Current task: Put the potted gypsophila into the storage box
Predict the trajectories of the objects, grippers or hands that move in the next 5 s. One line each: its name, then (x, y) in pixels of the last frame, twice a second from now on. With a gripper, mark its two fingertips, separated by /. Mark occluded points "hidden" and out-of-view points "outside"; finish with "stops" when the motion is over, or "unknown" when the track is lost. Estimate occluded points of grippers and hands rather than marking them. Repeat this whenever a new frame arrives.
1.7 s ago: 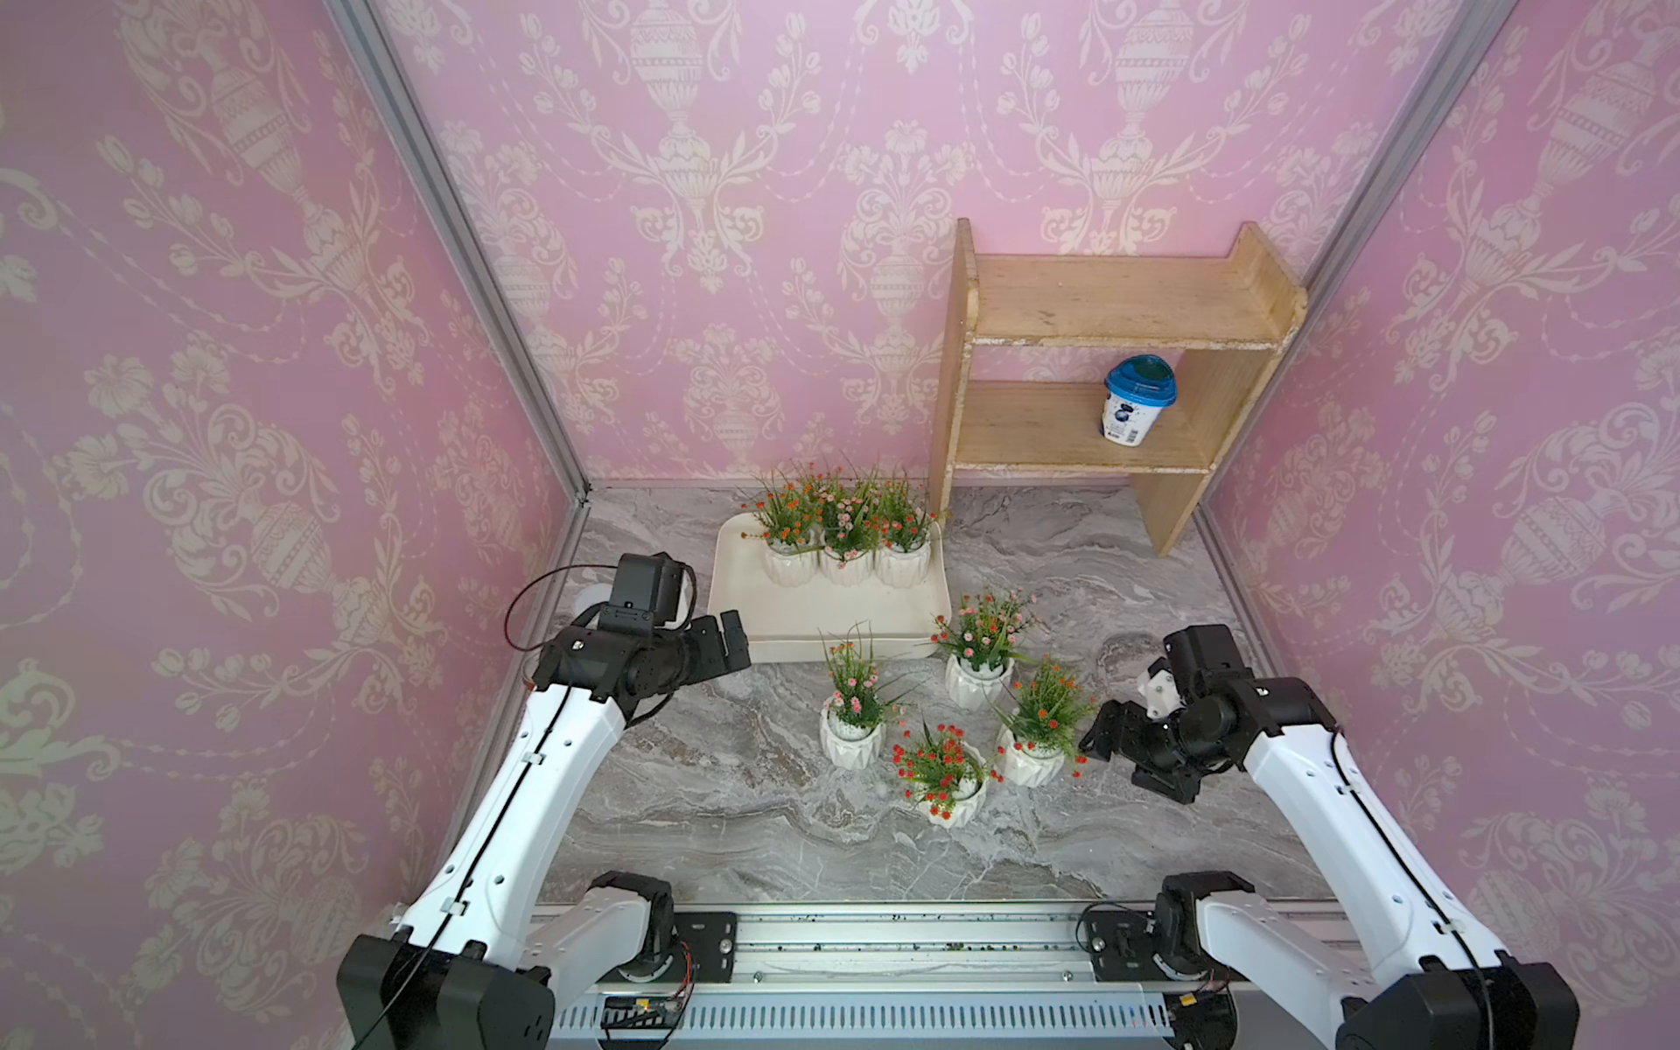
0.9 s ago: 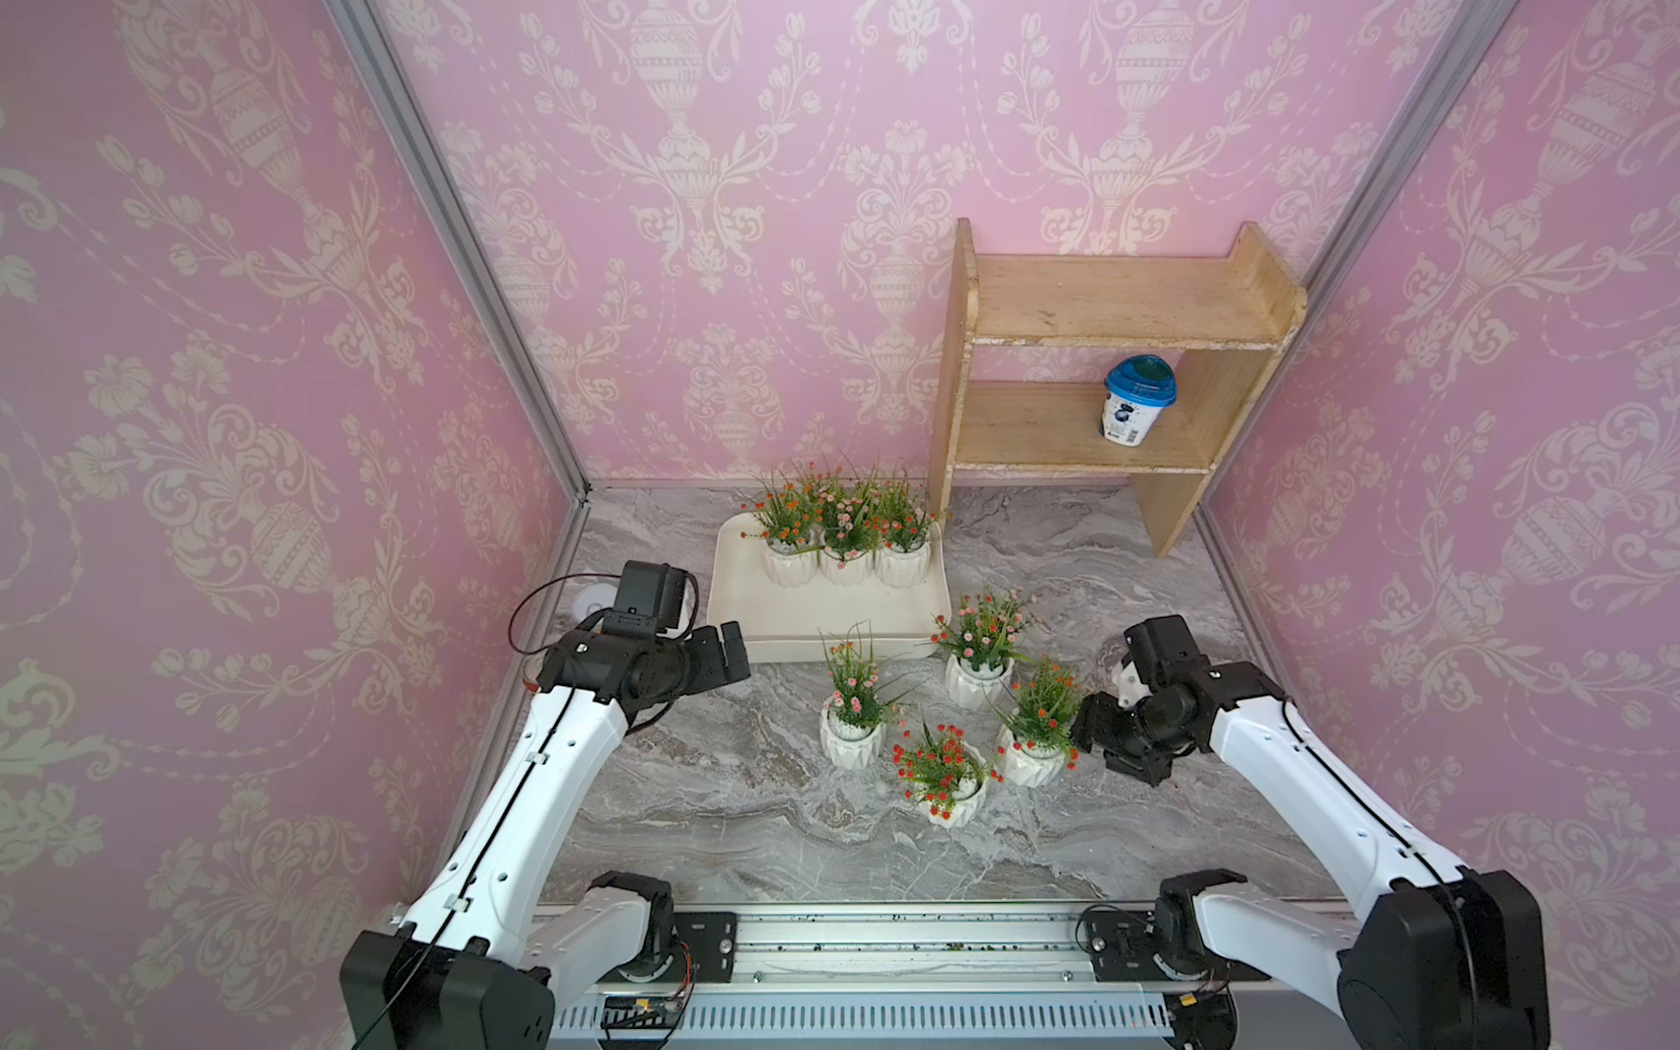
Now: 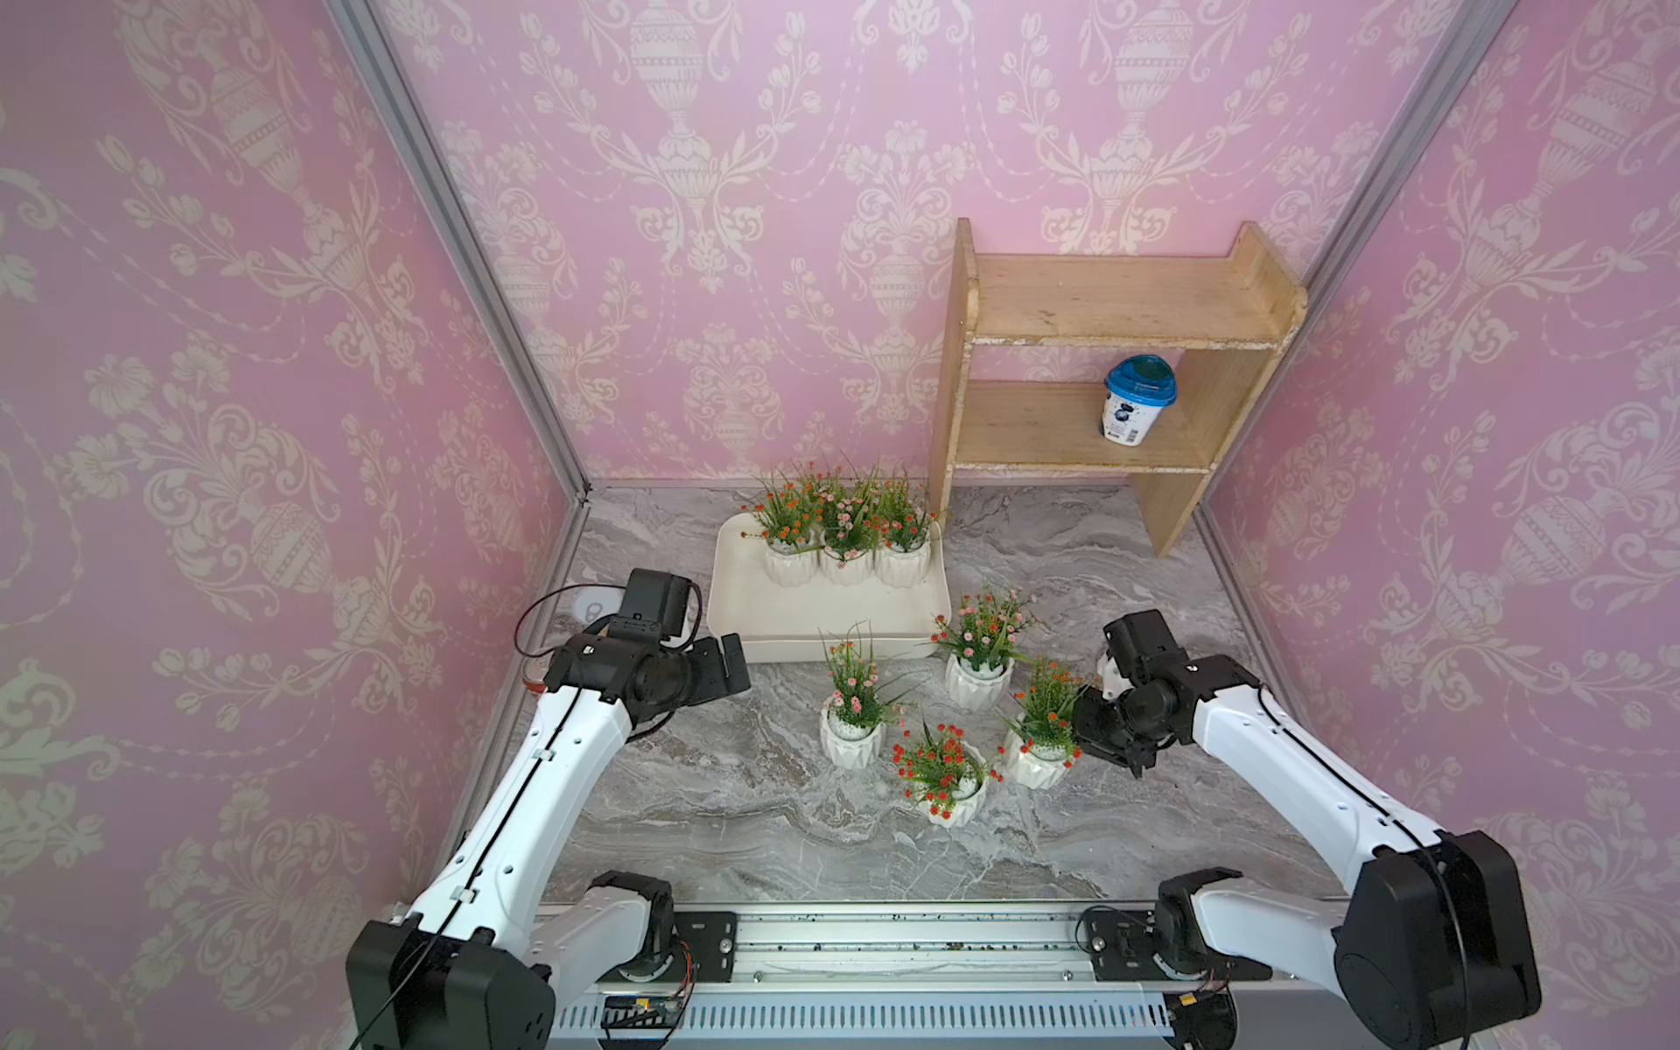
white pot with orange gypsophila: (1042, 732) (1049, 728) (1056, 700) (1033, 633) (946, 559) (902, 552) (904, 572) (908, 591) stops
robot's right gripper: (1067, 739)/(1085, 748) (1076, 737)/(1083, 740) (1089, 734)/(1096, 736) (1069, 640)/(1076, 641) (966, 541)/(972, 542) (927, 555)/(932, 555) (933, 581)/(939, 581) (939, 603)/(944, 602) (939, 607)/(947, 606) (941, 597)/(959, 596) (944, 554)/(982, 553)

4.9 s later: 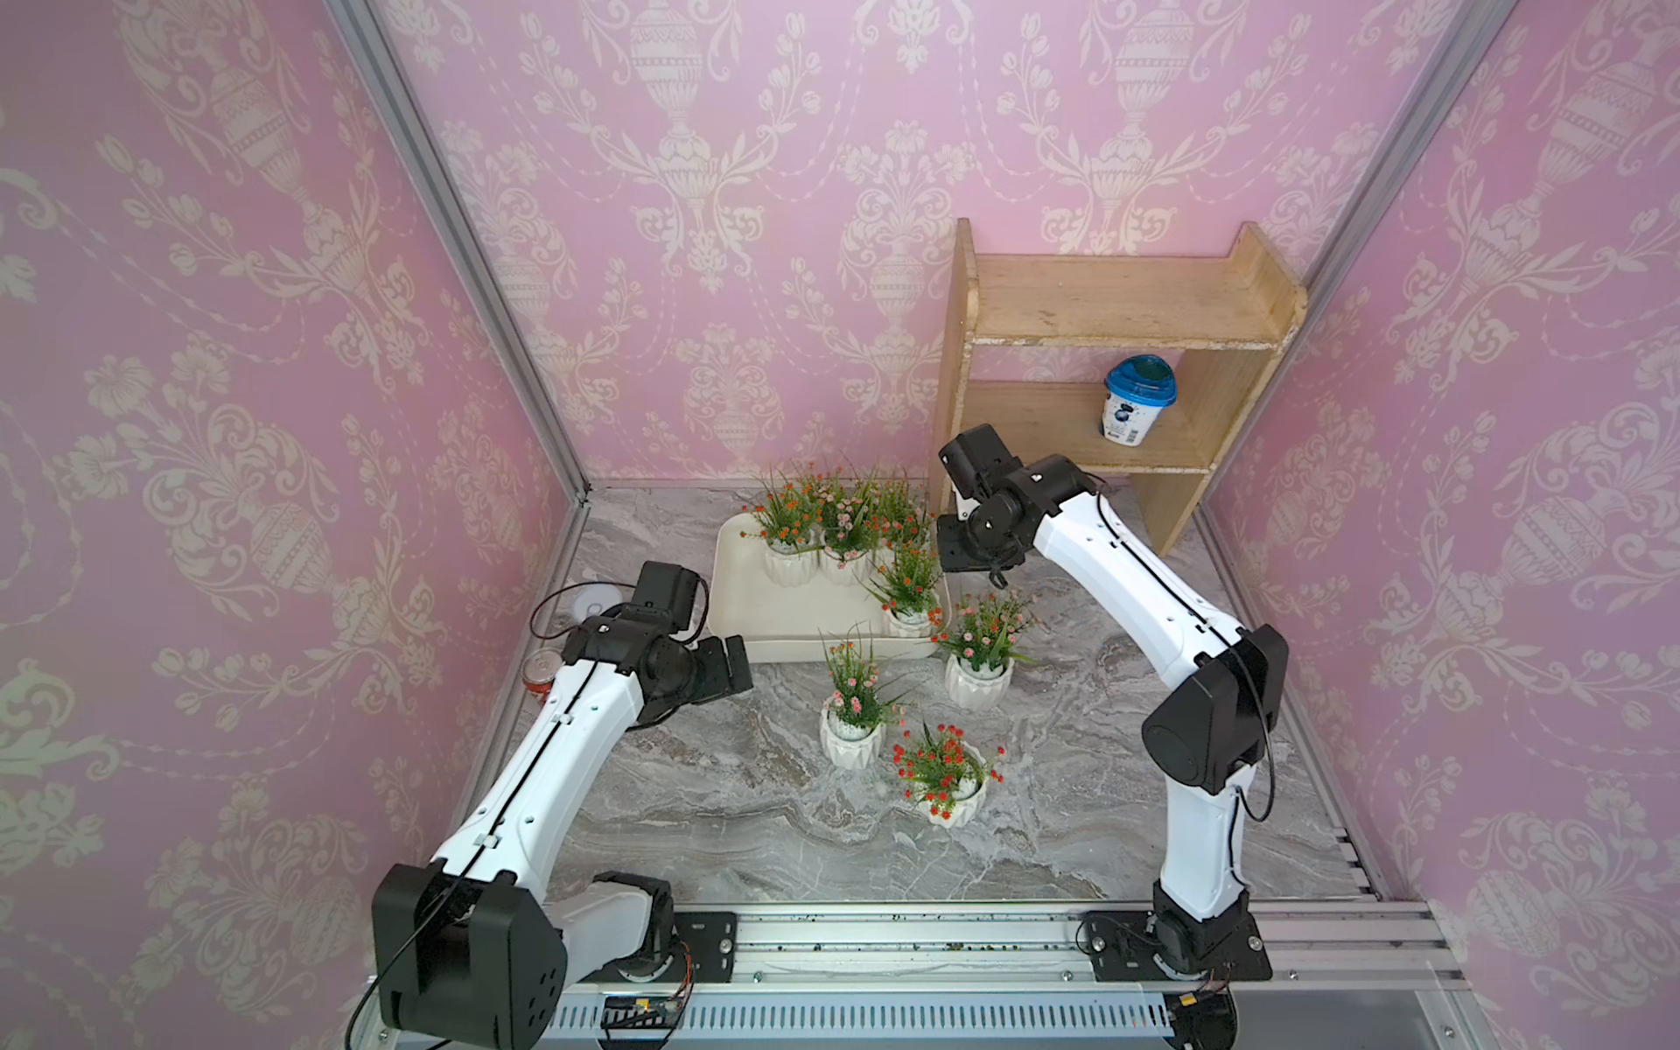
white pot with pink gypsophila: (853, 714) (853, 714) (853, 714) (853, 714) (853, 714) (851, 714) (844, 714) (836, 718) (828, 723) (813, 718) (788, 663)
robot's left gripper: (677, 699)/(745, 676) (691, 739)/(759, 711) (741, 764)/(801, 731) (767, 758)/(824, 726) (778, 754)/(833, 724) (787, 747)/(831, 724) (792, 742)/(824, 725) (796, 737)/(816, 727) (793, 738)/(800, 735) (777, 742)/(784, 740) (743, 678)/(751, 676)
robot's right gripper: (945, 559)/(975, 558) (976, 566)/(1046, 571) (1006, 636)/(1075, 647) (1025, 635)/(1092, 652) (1028, 639)/(1093, 656) stops

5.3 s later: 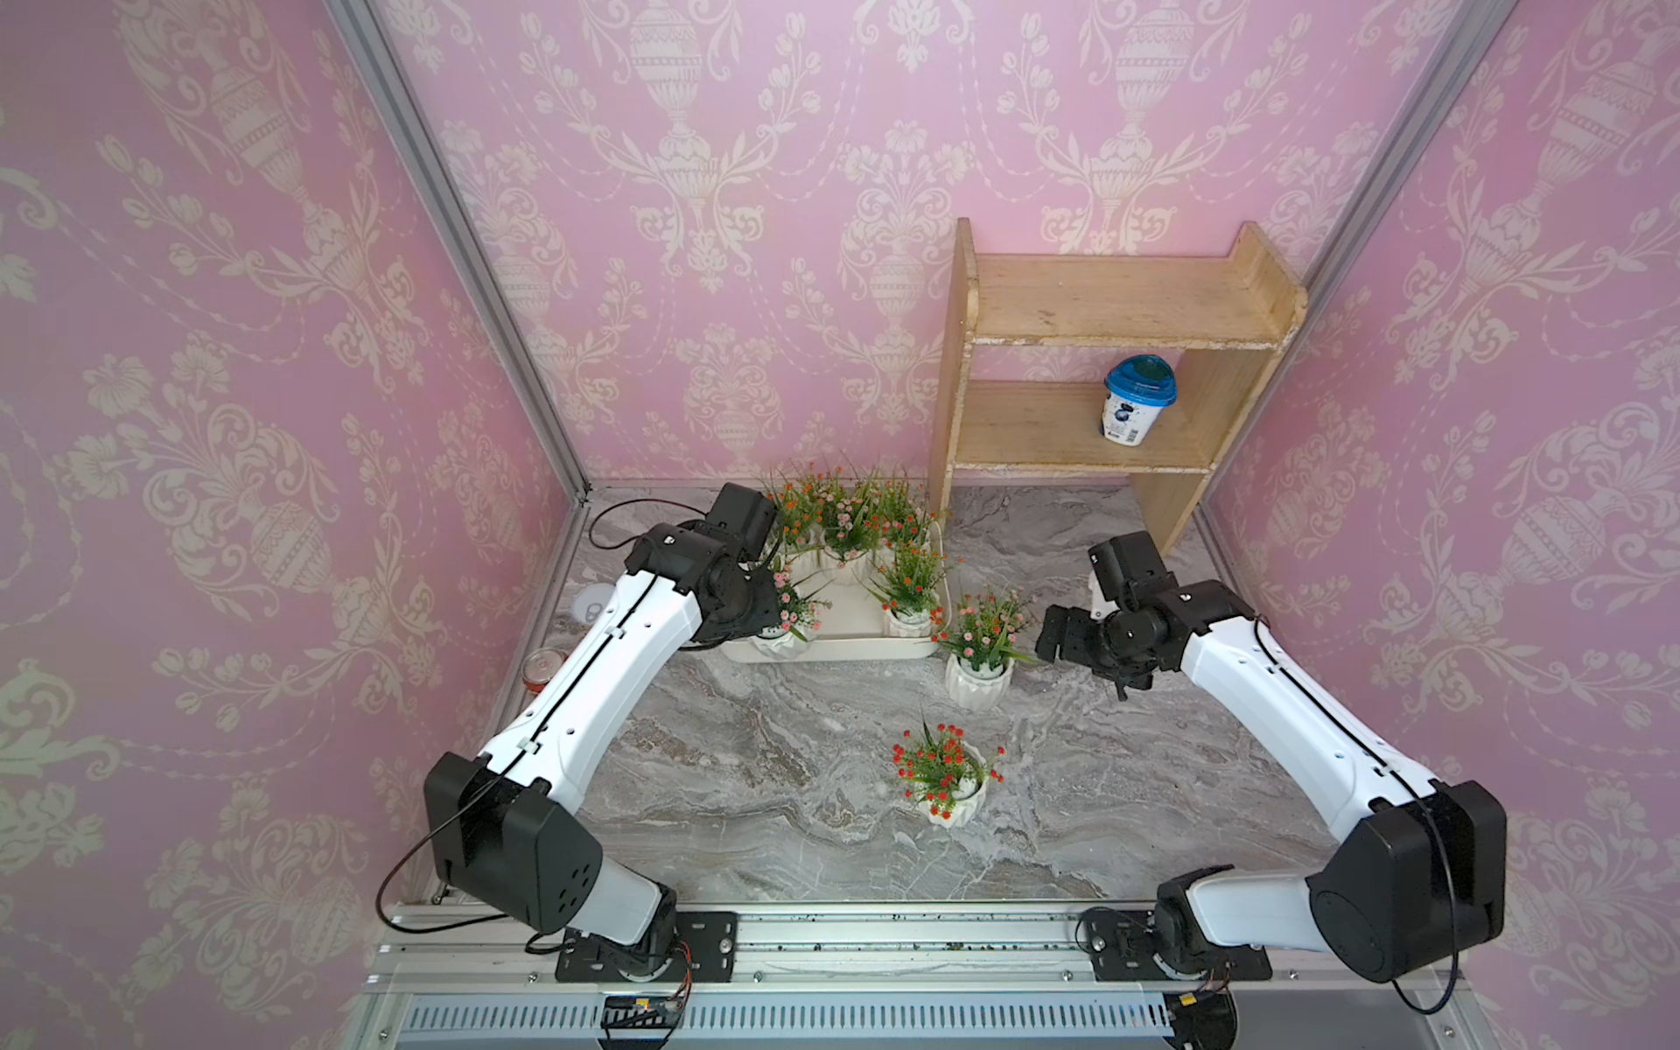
white pot with pink gypsophila: (780, 609) (806, 580) (817, 580) (831, 587) (844, 595) stops
robot's left gripper: (742, 623)/(750, 622) (770, 588)/(778, 587) (787, 587)/(794, 586) (819, 600)/(826, 599) (823, 609)/(829, 609) (821, 609)/(837, 610) (818, 607)/(841, 610) (799, 598)/(824, 599) (744, 647)/(797, 643) (735, 710)/(789, 691) (752, 731)/(803, 710)
robot's right gripper: (1039, 647)/(1103, 667) (1046, 648)/(1111, 668) (1052, 647)/(1116, 668) (1053, 652)/(1118, 674) (1055, 657)/(1119, 678) (1055, 657)/(1119, 678) (1058, 657)/(1122, 680) (1057, 660)/(1121, 683) (1060, 696)/(1123, 720) (1046, 743)/(1101, 760) (1038, 728)/(1093, 747)

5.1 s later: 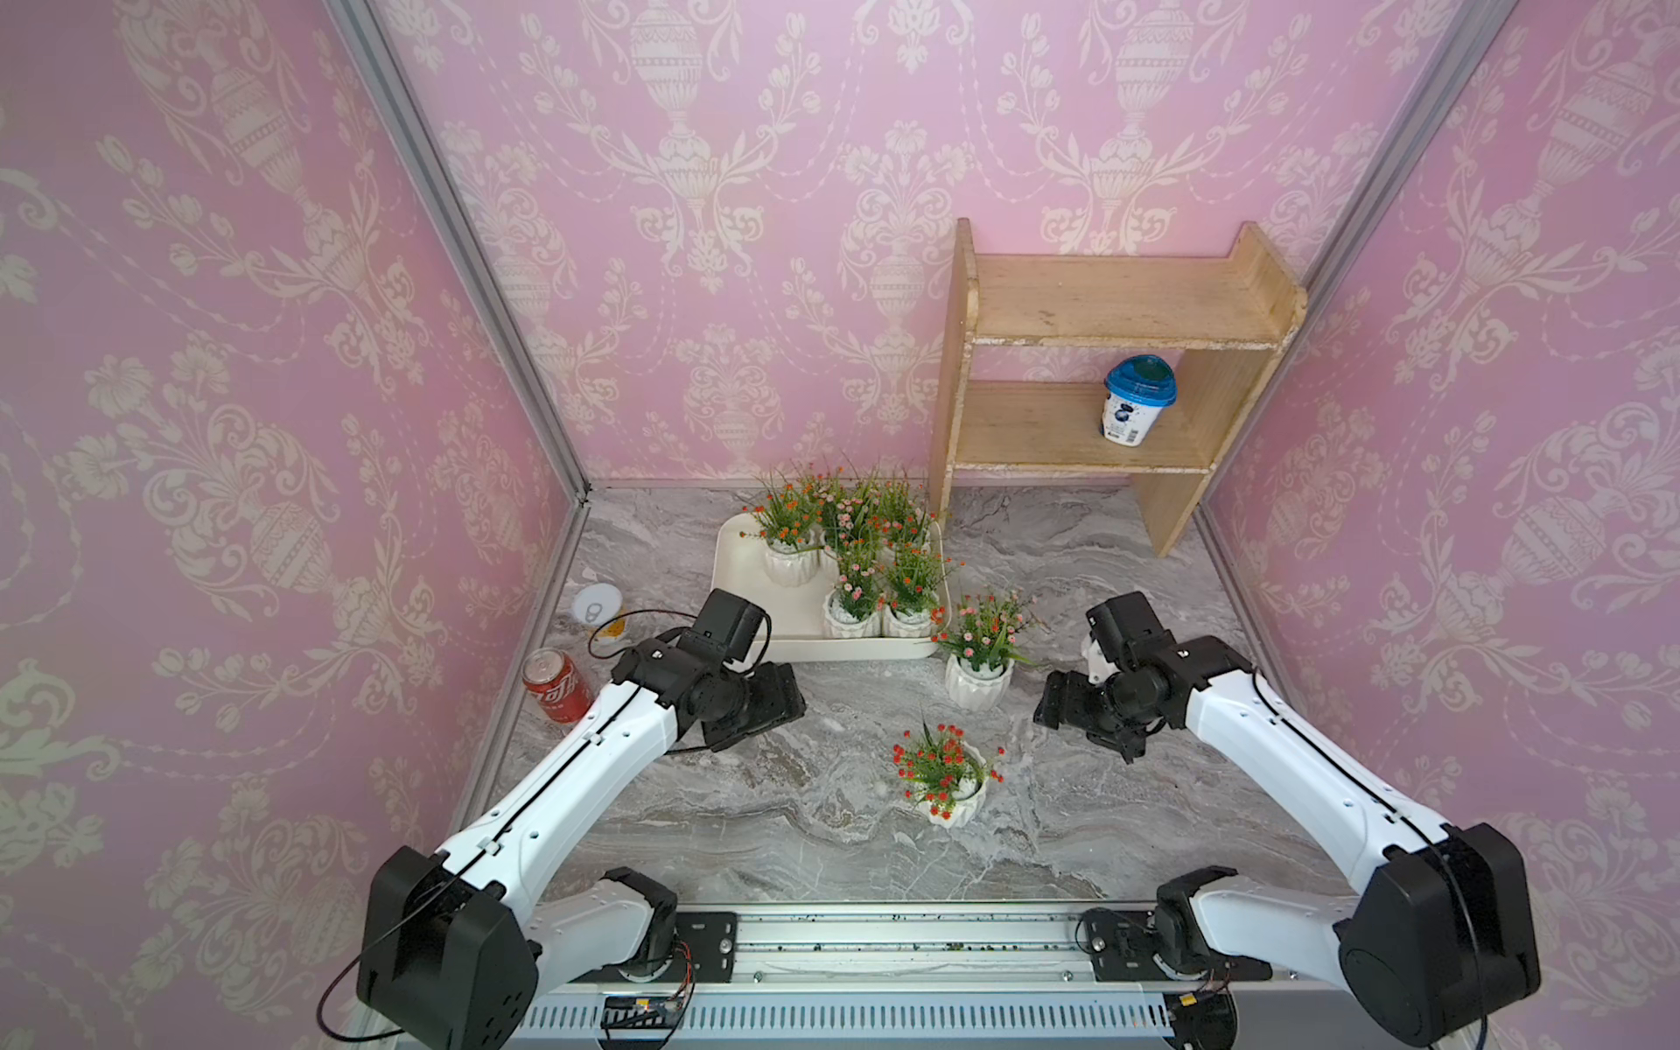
white pot with red gypsophila: (945, 777) (945, 777) (945, 777) (945, 777) (945, 777) (947, 777) (951, 778) (954, 782) (947, 780) (939, 779) (906, 762)
robot's left gripper: (754, 729)/(805, 707) (834, 688)/(884, 672) (887, 663)/(937, 654) (875, 688)/(924, 682) (854, 732)/(904, 735) (877, 748)/(927, 754) (887, 756)/(929, 762) (901, 766)/(933, 773) (914, 763)/(926, 765) (915, 762)/(922, 764) (883, 753)/(890, 754)
robot's right gripper: (1036, 717)/(1091, 737) (1034, 682)/(1088, 704) (1055, 678)/(1110, 703) (1054, 685)/(1107, 710) stops

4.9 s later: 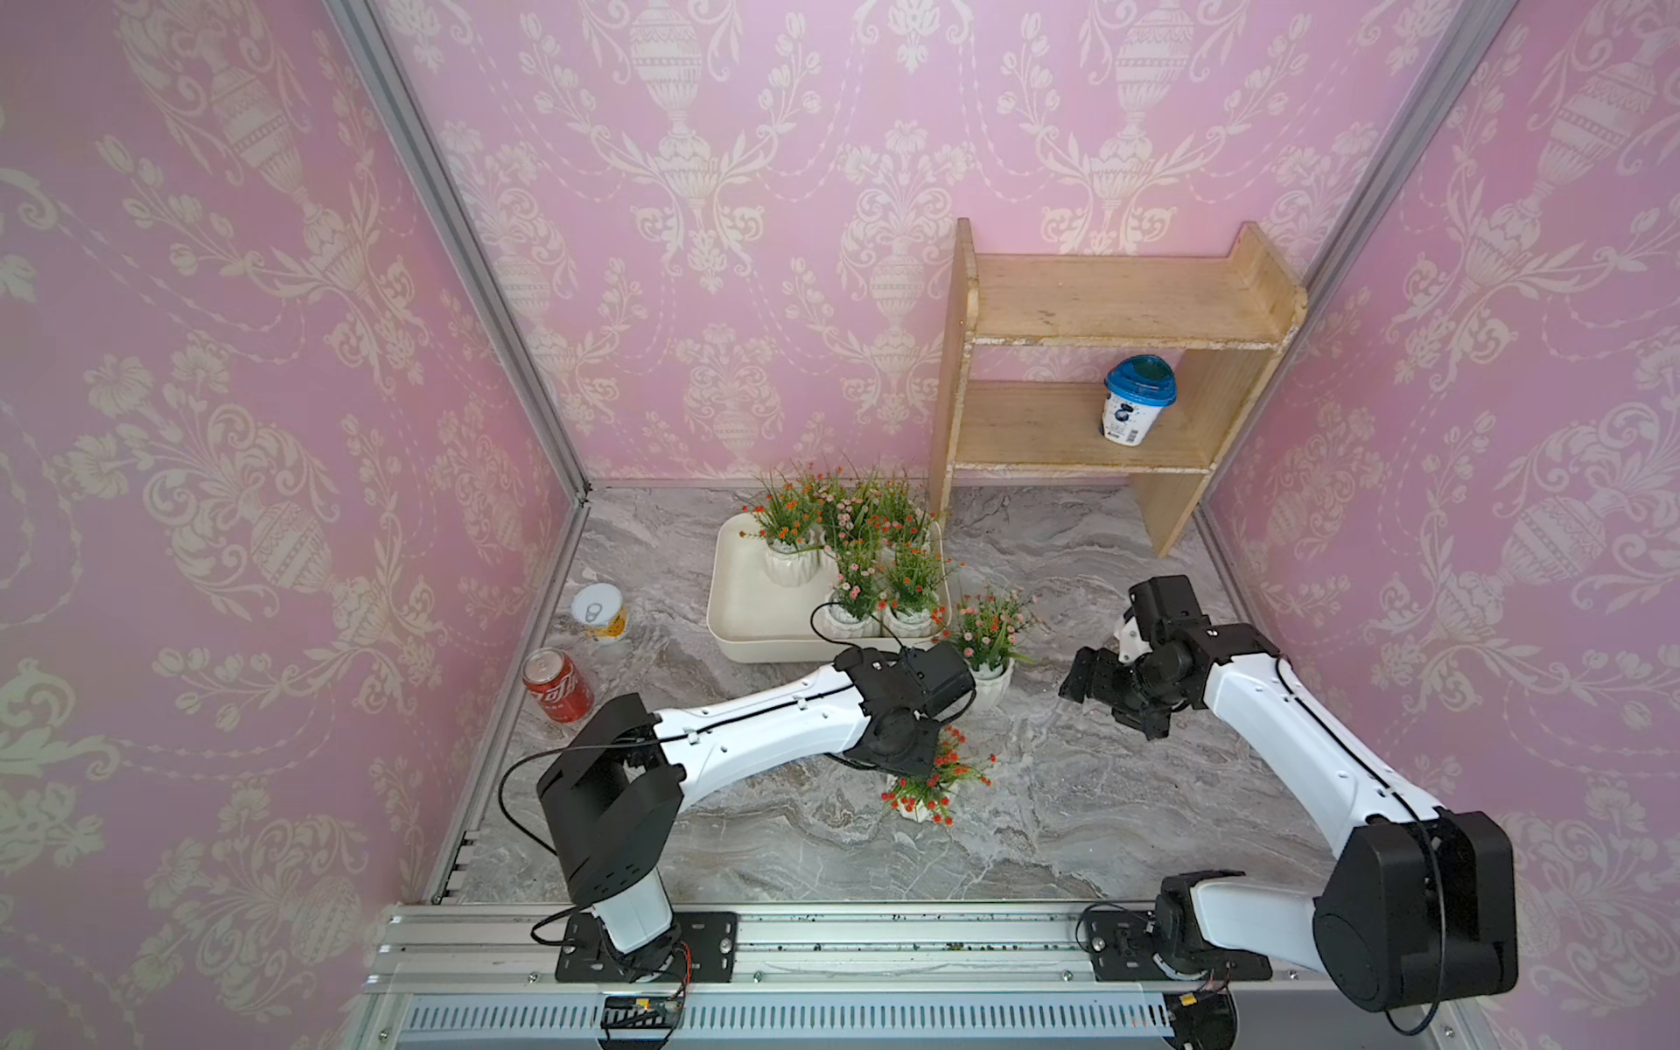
white pot with red gypsophila: (924, 774) (832, 714) (753, 661) (766, 596) (775, 594) (783, 595) stops
robot's left gripper: (895, 758)/(902, 759) (802, 707)/(809, 707) (725, 661)/(732, 659) (740, 598)/(746, 596) (754, 592)/(760, 590) (759, 602)/(765, 601) (763, 618)/(768, 616) (758, 619)/(779, 613) (747, 619)/(776, 611) (697, 634)/(732, 627) (839, 667)/(883, 660)

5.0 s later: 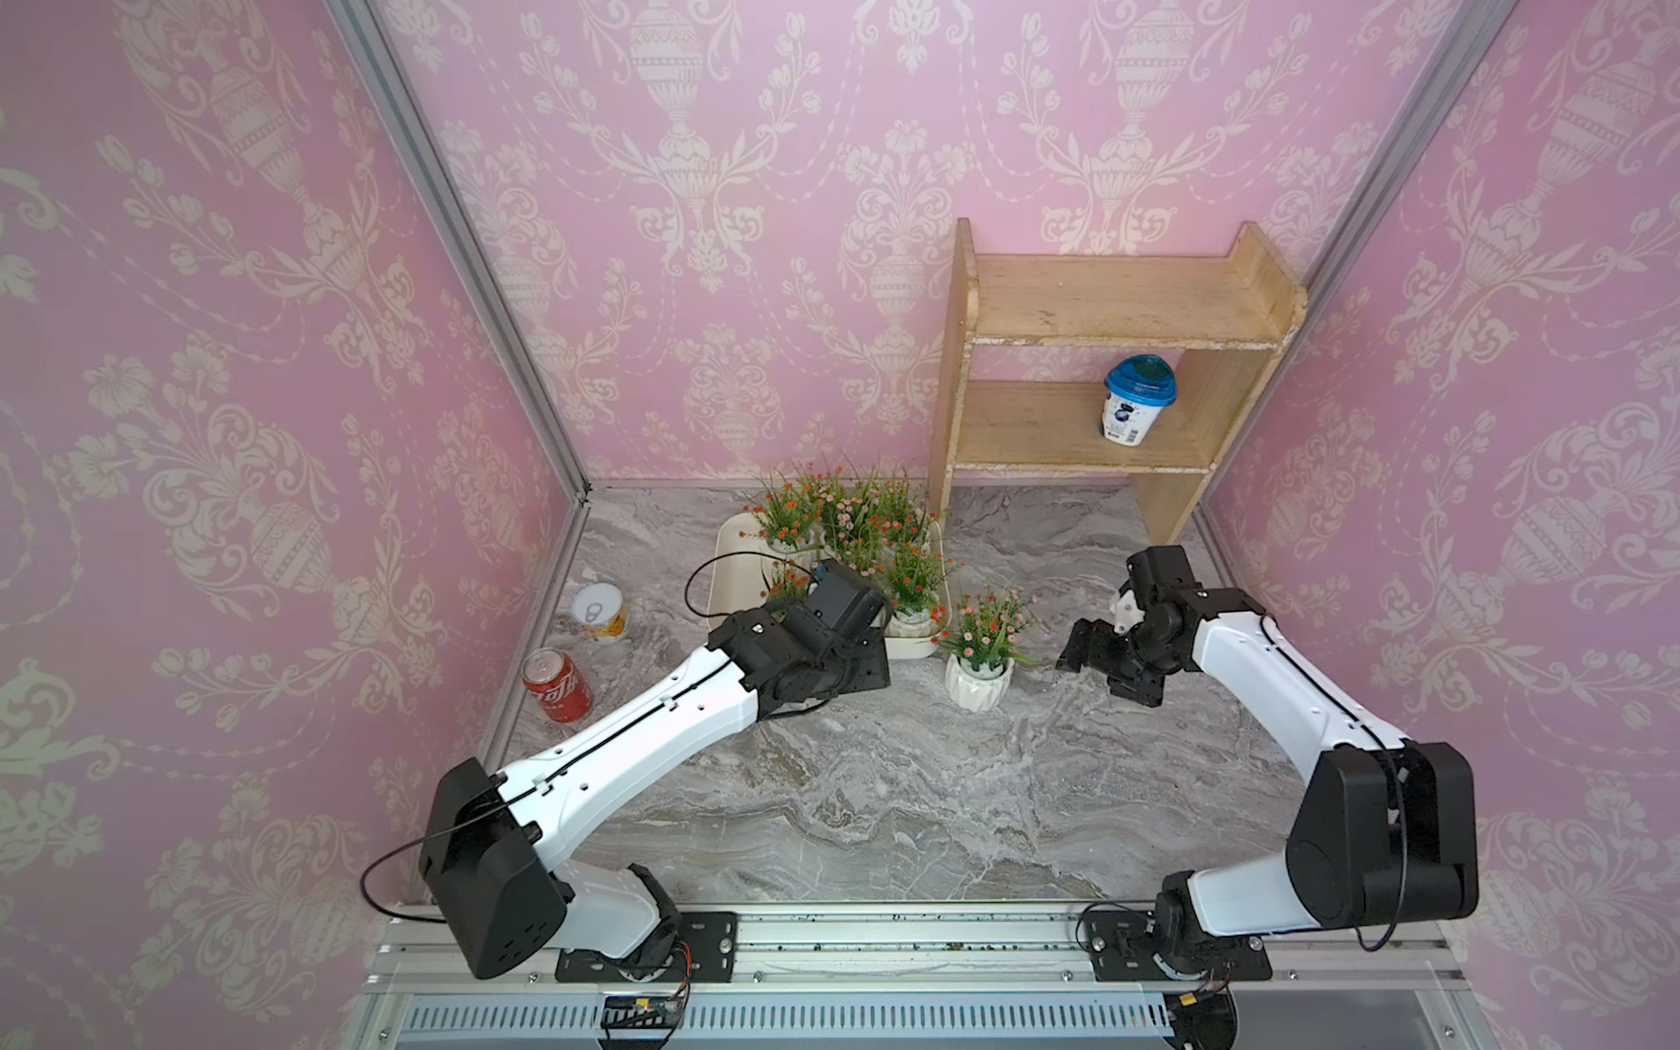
white pot with pink and orange gypsophila: (979, 654) (979, 654) (979, 654) (982, 657) (982, 659) (984, 664) (984, 669) (956, 696) (895, 722) (772, 705) (698, 688)
robot's left gripper: (839, 667)/(883, 660) (893, 679)/(930, 663) (916, 676)/(951, 662) (927, 679)/(961, 665) (939, 679)/(967, 668) (950, 675)/(964, 670) (949, 677)/(955, 676) (926, 696)/(932, 696) (864, 720)/(870, 720) (722, 711)/(729, 708) (653, 701)/(660, 697)
robot's right gripper: (1059, 664)/(1111, 690) (1042, 656)/(1090, 680) (1022, 652)/(1067, 674) (1015, 652)/(1060, 672) (1012, 653)/(1057, 673) (1012, 653)/(1057, 673) (1013, 653)/(1058, 673) (1019, 654)/(1065, 674) stops

